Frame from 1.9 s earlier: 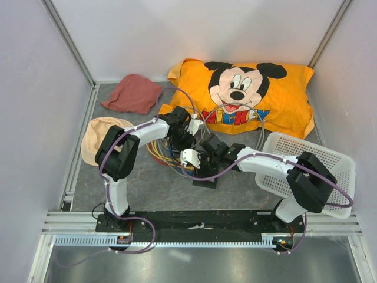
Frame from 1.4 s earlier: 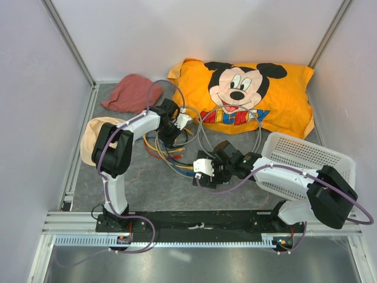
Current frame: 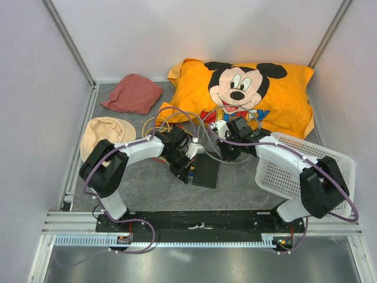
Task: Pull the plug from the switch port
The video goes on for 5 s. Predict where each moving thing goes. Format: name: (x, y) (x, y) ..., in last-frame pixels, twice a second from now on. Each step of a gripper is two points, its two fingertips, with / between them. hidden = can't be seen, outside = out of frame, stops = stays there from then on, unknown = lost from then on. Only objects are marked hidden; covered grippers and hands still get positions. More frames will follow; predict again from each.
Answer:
yellow ethernet cable: (166, 139) (166, 141) (168, 144) (168, 151) stops
coiled black cable: (177, 141) (179, 143) (181, 145) (184, 147) stops
robot's left gripper: (188, 182)/(188, 182) (196, 188)/(196, 188) (203, 192)/(203, 192) (195, 152)/(195, 152) (194, 157)/(195, 158) (196, 159)/(197, 159) (197, 164)/(199, 164) (198, 165)/(200, 166) stops
robot's right gripper: (222, 159)/(222, 159) (226, 158)/(226, 158) (235, 141)/(235, 141) (233, 131)/(235, 130) (219, 160)/(222, 155) (214, 169)/(216, 164) stops

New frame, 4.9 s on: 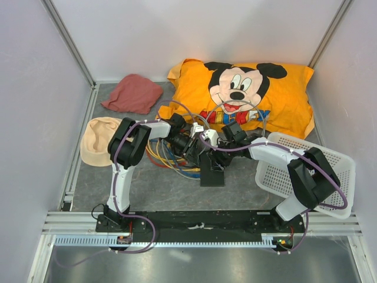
coiled black cable: (184, 147) (184, 147) (184, 147) (184, 147) (184, 147) (183, 147) (181, 145) (177, 140) (179, 137) (180, 141) (181, 143)
robot's left gripper: (199, 166)/(200, 166) (200, 166)/(200, 166) (200, 166)/(200, 166) (200, 166)/(200, 166) (199, 166)/(199, 166) (194, 166)/(194, 166) (185, 162)/(185, 162) (170, 153)/(170, 153) (176, 144)/(176, 144) (191, 155)/(192, 155) (195, 174)/(195, 175)
robot's right gripper: (211, 169)/(214, 164) (212, 169)/(215, 164) (213, 169)/(214, 165) (212, 169)/(212, 169) (211, 169)/(211, 169) (211, 169)/(211, 169) (211, 169)/(211, 169) (211, 169)/(211, 169) (208, 167)/(208, 167) (209, 167)/(209, 167) (223, 158)/(223, 158)

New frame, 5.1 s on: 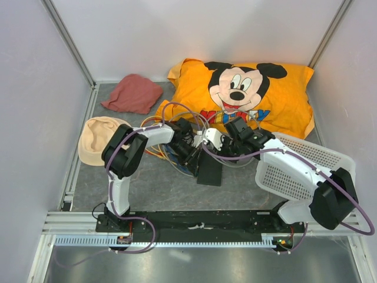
black network switch: (210, 167) (218, 169) (218, 169) (219, 170) (219, 170) (219, 170) (218, 170) stops
robot's left gripper: (197, 176)/(197, 176) (203, 178)/(203, 179) (193, 157)/(194, 158) (184, 148)/(185, 148) (167, 151)/(168, 151) (161, 144)/(163, 144) (161, 145)/(162, 145) (146, 140)/(148, 141) (133, 138)/(136, 138) (128, 136)/(136, 137) (133, 129)/(141, 131)
robot's right gripper: (223, 158)/(223, 158) (226, 158)/(226, 158) (220, 163)/(227, 149) (213, 152)/(213, 151) (204, 154)/(204, 154) (190, 154)/(190, 154) (180, 164)/(180, 164) (199, 158)/(199, 158) (178, 146)/(178, 146) (174, 152)/(165, 146) (186, 152)/(175, 137)

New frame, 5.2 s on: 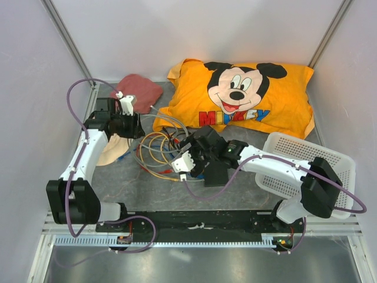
robot's left gripper: (136, 133)/(144, 134) (133, 122)/(147, 129) (186, 153)/(186, 153) (197, 155)/(200, 157) (199, 159)/(203, 160) (201, 164)/(204, 165) (200, 168)/(203, 170) (201, 170)/(203, 171) (202, 170)/(202, 170) (200, 170)/(201, 170) (192, 172)/(192, 172)
robot's right gripper: (192, 159)/(184, 141) (191, 157)/(194, 136) (213, 146)/(221, 134) (221, 165)/(225, 155) (218, 170)/(219, 168) (215, 170)/(215, 170) stops

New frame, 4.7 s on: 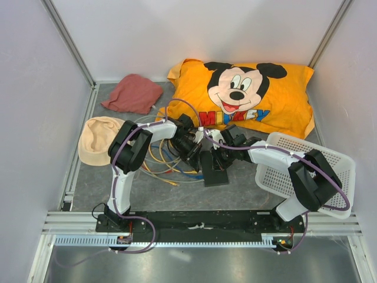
yellow ethernet cable: (166, 153) (160, 153) (153, 146) (147, 141) stops
coiled black cable: (180, 145) (173, 143) (163, 139) (156, 136) stops
robot's left gripper: (197, 171)/(198, 171) (184, 169)/(184, 169) (166, 147)/(168, 147) (177, 137)/(181, 139) (191, 166)/(194, 168) (200, 173)/(202, 174) (202, 176)/(204, 176) stops

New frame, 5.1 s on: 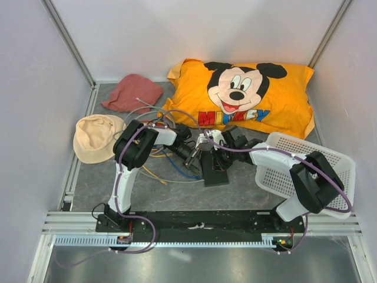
black network switch: (214, 168) (214, 166) (213, 165) (213, 165) (213, 165) (213, 165) (213, 165) (213, 165) (210, 164) stops
blue ethernet cable: (163, 156) (162, 154) (153, 150) (149, 143) (135, 131) (132, 131) (138, 135) (143, 135) stops
yellow ethernet cable: (148, 141) (148, 141) (144, 141) (144, 141) (141, 139) stops
coiled black cable: (158, 134) (158, 134) (154, 134) (153, 134) (153, 133) (149, 133) stops
robot's left gripper: (202, 177)/(203, 177) (201, 175)/(201, 175) (190, 166)/(190, 166) (188, 153)/(188, 153) (170, 120)/(170, 120) (159, 120)/(160, 120) (158, 121)/(161, 121) (162, 122)/(166, 123) (176, 156)/(180, 159) (185, 159)/(189, 161) (186, 169)/(190, 171)
robot's right gripper: (213, 169)/(213, 169) (213, 167)/(213, 167) (213, 166)/(213, 166) (212, 166)/(212, 166) (212, 166)/(212, 166) (212, 165)/(212, 165) (213, 165)/(213, 165) (218, 165)/(218, 164) (215, 157)/(217, 155) (219, 164)/(221, 161) (220, 164)/(221, 164)

